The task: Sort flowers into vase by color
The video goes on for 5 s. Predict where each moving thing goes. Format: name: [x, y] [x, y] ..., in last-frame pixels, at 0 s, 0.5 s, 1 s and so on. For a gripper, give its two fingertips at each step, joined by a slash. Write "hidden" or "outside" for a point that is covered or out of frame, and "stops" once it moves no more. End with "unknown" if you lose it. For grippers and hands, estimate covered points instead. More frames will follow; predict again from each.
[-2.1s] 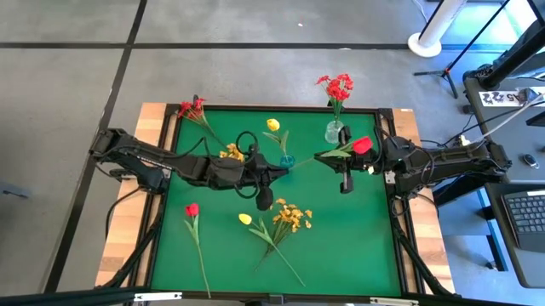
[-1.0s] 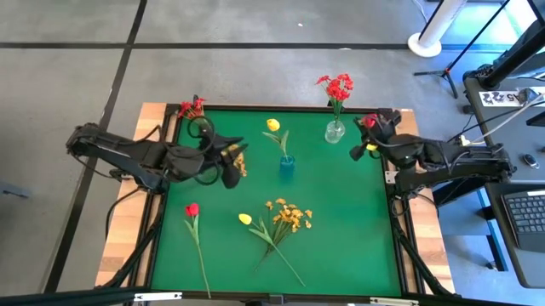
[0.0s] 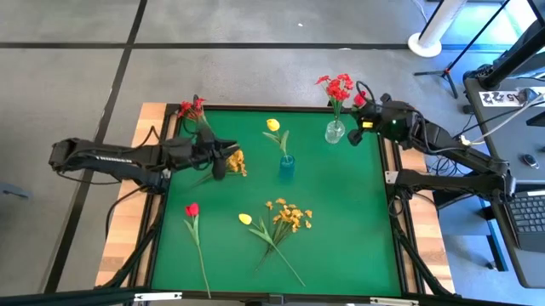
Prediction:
red tulip: [353, 108] [339, 115] [339, 120] [341, 125] stops
orange-yellow flower bunch: [224, 165] [224, 165] [224, 165] [224, 165] [224, 165] [224, 165] [223, 165] [224, 163] [231, 157] [253, 142] [256, 142]
robot's left gripper: [237, 143]/[239, 148] [237, 146]/[239, 150] [237, 148]/[239, 152] [237, 147]/[239, 152] [232, 155]/[235, 159] [215, 166]/[218, 169] [207, 174]/[210, 178] [208, 180]/[211, 182] [222, 172]/[223, 172] [238, 153]/[239, 154] [251, 164]/[251, 165]
robot's right gripper: [350, 110]/[350, 110] [338, 116]/[338, 115] [344, 120]/[351, 112] [351, 128]/[362, 116] [351, 155]/[359, 144] [347, 170]/[351, 157] stops

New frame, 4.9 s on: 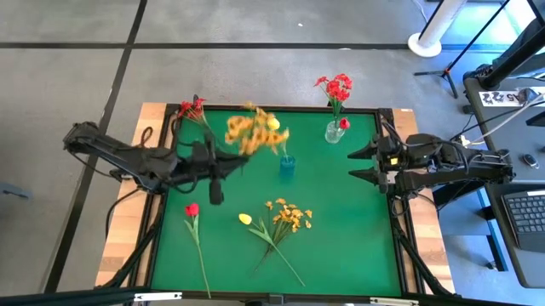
orange-yellow flower bunch: [251, 140] [273, 144] [290, 131] [292, 127] [293, 136] [294, 144] [296, 151] stops
robot's left gripper: [248, 160]/[248, 160] [276, 162]/[276, 162] [288, 144]/[289, 145] [289, 139]/[289, 139] [292, 143]/[292, 143] [290, 151]/[292, 156] [272, 156]/[276, 167] [253, 197]/[255, 208] [251, 210]/[253, 221] [259, 226]/[259, 238] [260, 221]/[259, 228]
robot's right gripper: [349, 173]/[348, 158] [341, 178]/[337, 162] [337, 175]/[335, 158] [335, 175]/[334, 158] [335, 175]/[334, 159] [335, 175]/[334, 159] [335, 176]/[334, 160] [337, 189]/[333, 175] [330, 226]/[327, 210] [326, 230]/[324, 214] [325, 229]/[322, 213]

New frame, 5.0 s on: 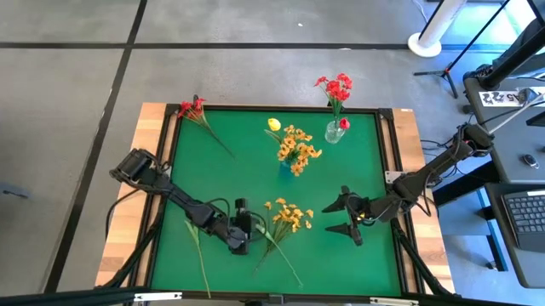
yellow tulip: [270, 241] [273, 218] [275, 217] [276, 217] [277, 219] [279, 218] [282, 217] [285, 217] [286, 214] [279, 208] [277, 206]
robot's left gripper: [260, 221]/[259, 228] [274, 216]/[274, 216] [270, 213]/[270, 213] [270, 216]/[270, 216] [269, 218]/[269, 218] [269, 218]/[269, 219] [258, 217]/[259, 224] [237, 207]/[239, 214] [258, 212]/[257, 219] [283, 206]/[281, 214] [285, 205]/[284, 214]
robot's right gripper: [325, 229]/[322, 213] [325, 229]/[322, 213] [312, 235]/[310, 215] [292, 230]/[292, 212] [294, 220]/[294, 212] [297, 218]/[297, 217] [300, 213]/[300, 213] [309, 218]/[309, 218] [305, 213]/[305, 213] [295, 208]/[294, 208] [295, 210]/[295, 209]

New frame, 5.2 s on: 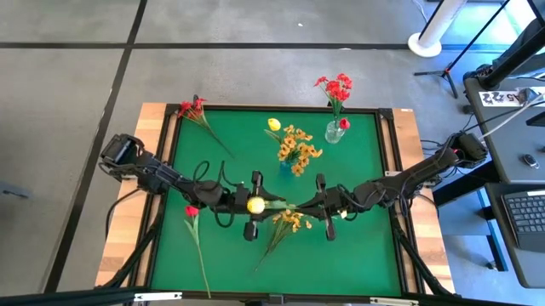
orange-yellow flower bunch: [296, 151] [296, 151] [296, 151] [296, 151] [296, 151] [296, 151] [297, 151] [307, 148] stops
yellow tulip: [277, 206] [272, 203] [248, 196] [231, 177] [235, 169] [238, 153] [251, 139] [260, 139] [256, 147] [259, 150] [266, 148]
robot's left gripper: [285, 202]/[284, 209] [282, 202]/[282, 202] [258, 195]/[258, 195] [238, 165]/[238, 165] [239, 169]/[239, 169] [249, 154]/[249, 155] [260, 140]/[260, 140] [267, 140]/[267, 140] [262, 146]/[262, 146] [265, 156]/[265, 156] [275, 143]/[275, 143]
robot's right gripper: [295, 210]/[295, 209] [296, 212]/[295, 208] [315, 217]/[311, 203] [326, 221]/[322, 207] [326, 220]/[323, 205] [325, 217]/[322, 203] [325, 217]/[322, 202] [323, 217]/[321, 202] stops

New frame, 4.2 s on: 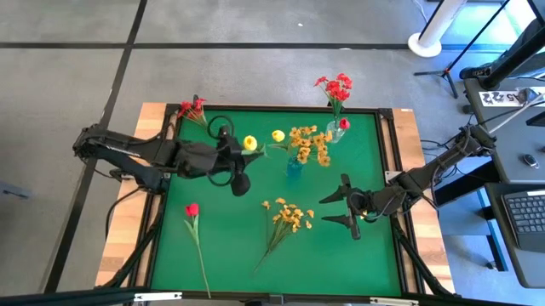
orange-yellow flower bunch: [307, 148] [306, 149] [304, 149] [303, 150] [304, 150] [304, 150] [302, 149] [300, 148] [298, 147] stops
yellow tulip: [255, 150] [262, 149] [269, 147] [273, 146] [272, 147] [272, 147] [277, 146] [285, 151] [287, 157] [288, 161] [287, 163]
robot's left gripper: [262, 154]/[262, 154] [268, 150]/[268, 150] [275, 139]/[275, 139] [277, 146]/[277, 146] [275, 144]/[275, 144] [273, 145]/[273, 145] [278, 146]/[278, 146] [284, 151]/[284, 151] [289, 158]/[289, 159] [280, 155]/[284, 165] [268, 158]/[273, 172]

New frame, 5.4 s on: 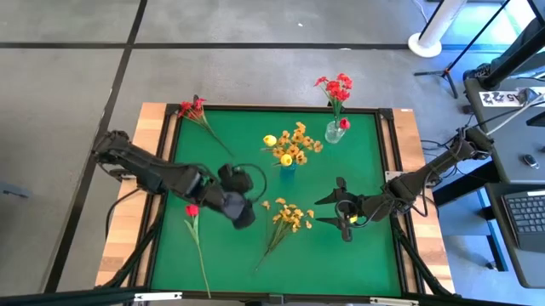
orange-yellow flower bunch: [284, 226] [285, 226] [285, 225] [285, 225] [287, 223] [286, 217] [277, 220] [295, 244] [300, 237] [283, 194] [274, 158]
robot's left gripper: [252, 187]/[257, 201] [264, 240]/[269, 253] [261, 237]/[267, 248] [264, 241]/[270, 252] [265, 240]/[270, 250] [260, 227]/[260, 227] [248, 229]/[248, 229] [265, 254]/[265, 254] [278, 245]/[278, 245] [270, 208]/[270, 208] [278, 176]/[278, 176]
robot's right gripper: [316, 219]/[315, 204] [316, 219]/[315, 204] [316, 219]/[315, 204] [316, 219]/[315, 204] [316, 219]/[315, 204] [316, 219]/[316, 204] [322, 215]/[321, 200] [323, 214]/[321, 199] [323, 215]/[322, 201] [322, 205]/[323, 191] [312, 190]/[315, 178]

